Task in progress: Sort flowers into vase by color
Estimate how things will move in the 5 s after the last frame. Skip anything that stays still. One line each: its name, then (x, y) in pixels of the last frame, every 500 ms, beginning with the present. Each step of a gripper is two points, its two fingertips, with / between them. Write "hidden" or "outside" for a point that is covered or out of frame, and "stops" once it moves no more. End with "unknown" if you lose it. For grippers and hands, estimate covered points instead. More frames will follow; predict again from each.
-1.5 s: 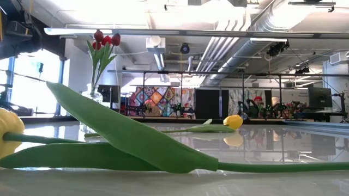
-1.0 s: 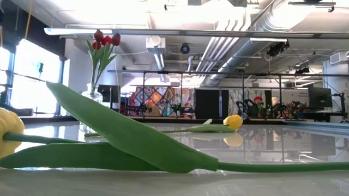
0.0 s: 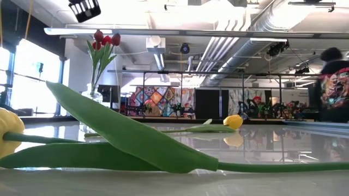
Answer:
robot's left gripper: outside outside outside (24, 7)/outside outside (28, 1)/outside (40, 14)/(32, 3) (46, 22)/(41, 13) (51, 25)/(47, 16) (51, 27)/(47, 18) (52, 28)/(48, 19)
robot's right gripper: outside outside outside outside outside (148, 14)/(160, 29) (189, 63)/(197, 68) (207, 97)/(209, 100) (220, 120)/(218, 120) (220, 123)/(215, 122) (229, 127)/(222, 127)

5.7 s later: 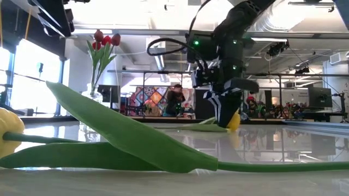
yellow tulip with green stem: (204, 126) (197, 77) (189, 27) (172, 8) (176, 8) (173, 9) (158, 8) (142, 6) (127, 4) hidden hidden
robot's left gripper: (67, 35)/(64, 28) (75, 37)/(73, 31) (107, 14)/(104, 8) outside outside outside outside outside outside outside outside
robot's right gripper: (223, 132)/(223, 131) (238, 75)/(238, 75) outside outside outside outside outside outside outside outside outside

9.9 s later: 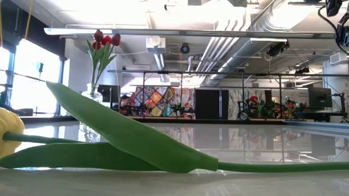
yellow tulip with green stem: hidden hidden hidden hidden hidden hidden (116, 4) (102, 4) (85, 5) (82, 4) (81, 4)

